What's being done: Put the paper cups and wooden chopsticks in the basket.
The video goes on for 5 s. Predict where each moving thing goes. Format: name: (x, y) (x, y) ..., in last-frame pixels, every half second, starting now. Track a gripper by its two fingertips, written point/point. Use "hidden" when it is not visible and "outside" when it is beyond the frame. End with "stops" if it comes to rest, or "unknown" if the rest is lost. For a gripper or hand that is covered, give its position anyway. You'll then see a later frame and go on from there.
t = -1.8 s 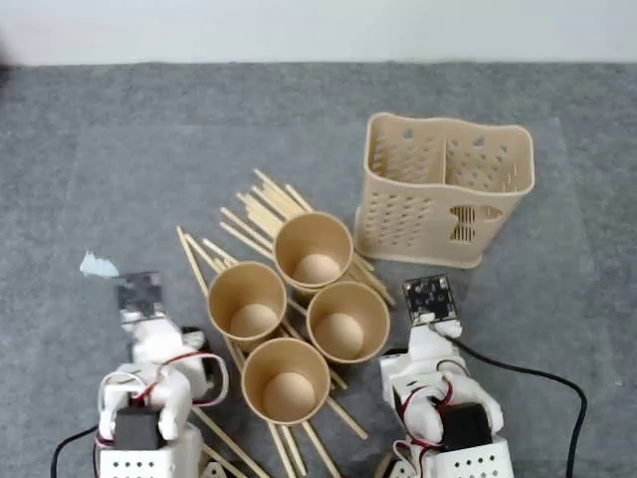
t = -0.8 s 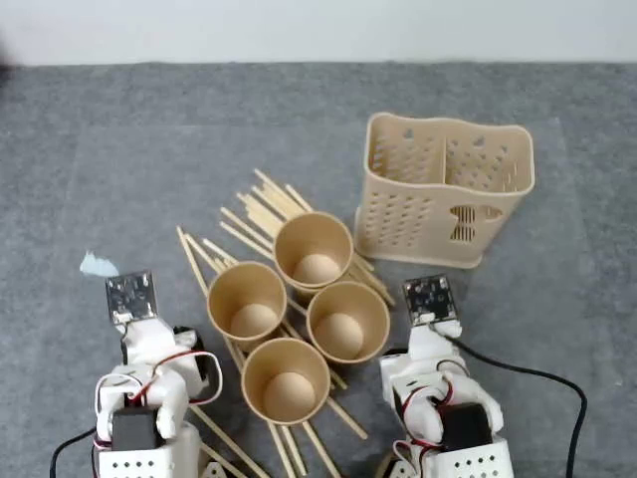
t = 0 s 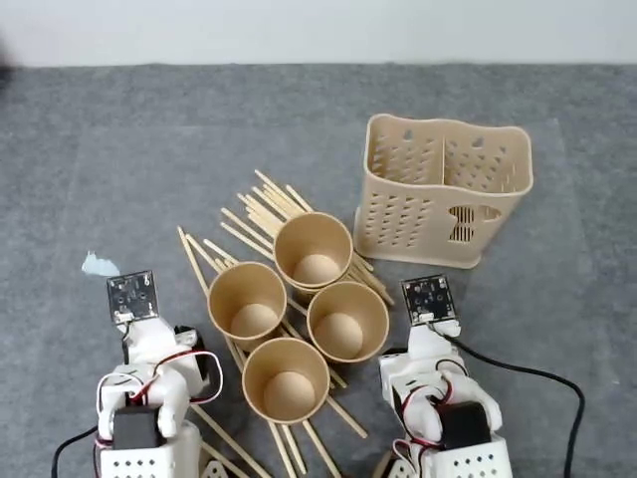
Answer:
brown paper cup: (347, 323) (347, 323) (349, 322) (348, 322) (347, 322) (350, 322) (351, 321) (351, 321) (341, 320) (393, 262) (468, 182)
left gripper: (174, 339)/(184, 335) (198, 338)/(208, 335) (208, 338)/(218, 336) (195, 334)/(205, 331) (165, 322)/(178, 318) (162, 310)/(179, 308) stops
right gripper: (392, 355)/(402, 353) (392, 355)/(402, 353) (392, 355)/(402, 353) (393, 345)/(403, 343) (398, 309)/(408, 307) (414, 263)/(423, 261) (404, 288)/(420, 285) (378, 313)/(401, 306) (370, 317)/(384, 312) (430, 251)/(441, 247) (508, 186)/(519, 185)

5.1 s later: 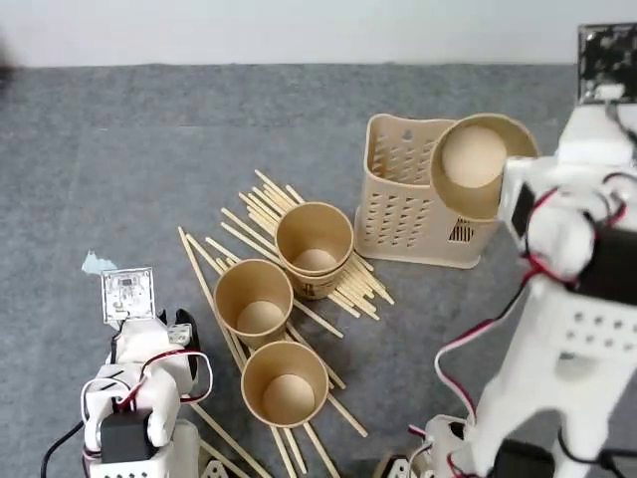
brown paper cup: (484, 166) (512, 164) (502, 163) (482, 173) stops
brown paper cup: (254, 303) (254, 303) (254, 303) (254, 303) (254, 303) (254, 303) (254, 303) (254, 303) (254, 303) (255, 282) (311, 215)
left gripper: (163, 310)/(180, 308) (163, 310)/(180, 308) (163, 310)/(180, 308) (163, 310)/(180, 308) (160, 304)/(178, 301) (139, 270)/(158, 267) (127, 252)/(147, 250) (176, 277)/(199, 279) (207, 291)/(226, 294) (214, 277)/(224, 279) (265, 209)/(274, 212)
right gripper: (524, 174)/(535, 173) (539, 174)/(549, 174) (532, 162)/(542, 162) (503, 149)/(523, 149) (507, 185)/(531, 186) (482, 256)/(506, 257) (444, 303)/(467, 302) (426, 322)/(448, 320) stops

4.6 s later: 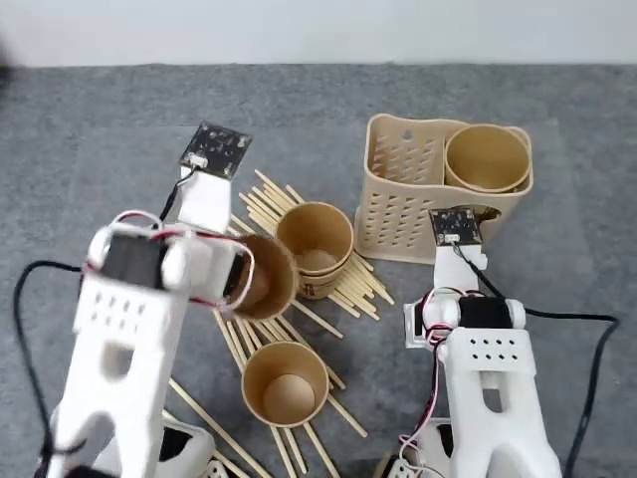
brown paper cup: (255, 277) (325, 200) (396, 122) (445, 120) (495, 118) (487, 128) (486, 167) stops
nested brown paper cups: (314, 250) (309, 256) (305, 262) stops
left gripper: (215, 273)/(223, 275) (278, 193)/(287, 196) (340, 113)/(350, 116) (392, 104)/(402, 108) (444, 96)/(454, 100) (444, 108)/(455, 112) (456, 134)/(516, 154) (433, 115)/(496, 116) (234, 71)/(267, 65) (148, 129)/(178, 124) (121, 206)/(149, 200)
right gripper: (425, 325)/(447, 323) (427, 326)/(449, 325) (430, 328)/(452, 327) (430, 328)/(452, 327) (430, 328)/(452, 327) (430, 328)/(452, 327) (430, 328)/(452, 327) (430, 328)/(452, 327) (434, 305)/(457, 304) (393, 287)/(417, 282) (345, 275)/(369, 267)

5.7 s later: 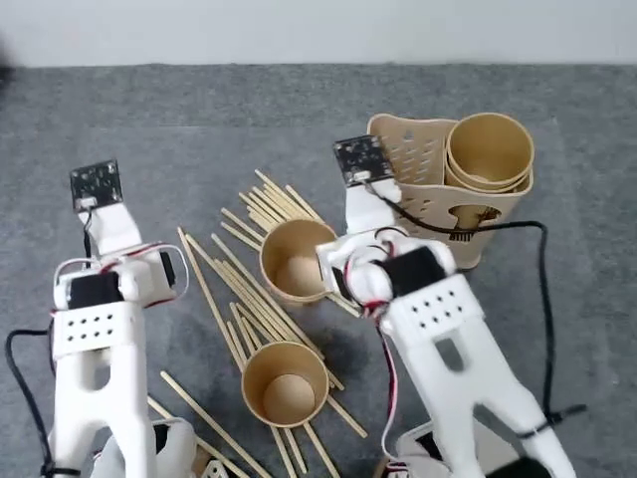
nested brown paper cups: (301, 260) (360, 190) (455, 130) (496, 129) (493, 144) (490, 156) stops
brown paper cup: (285, 384) (285, 384) (285, 384) (285, 384) (285, 384) (285, 384) (285, 384) (286, 390) (290, 417) (294, 445) (295, 457)
left gripper: (139, 281)/(162, 275) (146, 300)/(167, 295) stops
right gripper: (331, 261)/(341, 257) (397, 190)/(408, 186) (493, 132)/(510, 128) (531, 135)/(547, 135) (522, 149)/(542, 149) (492, 180)/(515, 178) (387, 285)/(409, 277) (333, 385)/(349, 370) (323, 391)/(338, 376) (312, 398)/(328, 383) (307, 408)/(322, 394)

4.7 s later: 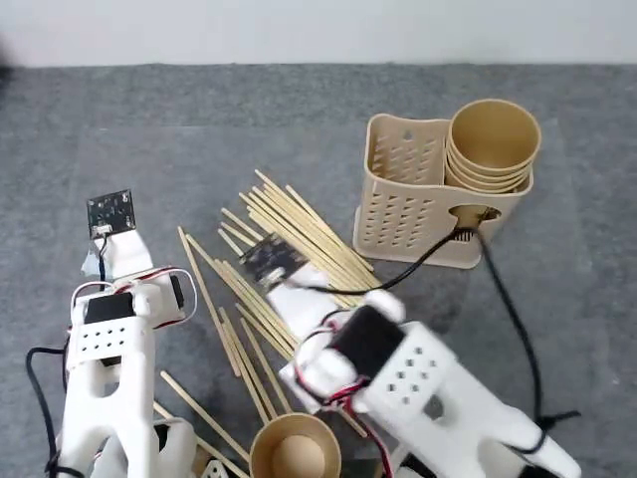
brown paper cup: (296, 456) (294, 458) (293, 460) (294, 441) (308, 341) (378, 225) (449, 163) (487, 138) (491, 143) (492, 148) (490, 155)
right gripper: (308, 400)/(323, 385) (306, 413)/(320, 400) (305, 427)/(317, 415) (309, 418)/(320, 407) (335, 320)/(345, 312) (417, 208)/(430, 202) (488, 156)/(503, 152) (519, 129)/(533, 120) (508, 114)/(520, 92) (493, 110)/(502, 76) (490, 155)/(509, 144)

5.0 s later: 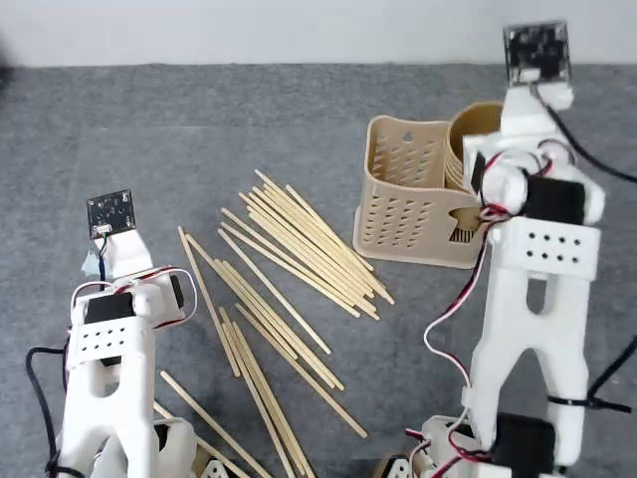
wooden chopstick: (285, 324) (285, 324) (285, 324) (285, 324) (285, 324) (285, 324) (281, 323) (278, 322) (277, 291) (276, 228) (248, 101)
wooden chopstick: (275, 291) (275, 291) (275, 291) (275, 291) (275, 291) (275, 291) (273, 296) (273, 303) (287, 300) (302, 277) (298, 290)
left gripper: (147, 302)/(168, 297) (147, 302)/(168, 297) (127, 304)/(147, 297) (113, 306)/(133, 297) (109, 307)/(129, 298) stops
right gripper: (490, 155)/(509, 144) (486, 149)/(501, 140) (407, 210)/(426, 200) (342, 258)/(363, 245) (297, 286)/(317, 270) (262, 313)/(282, 294) (260, 316)/(278, 299) (261, 311)/(271, 302) (267, 286)/(275, 279) (279, 240)/(287, 233) (259, 137)/(271, 125)

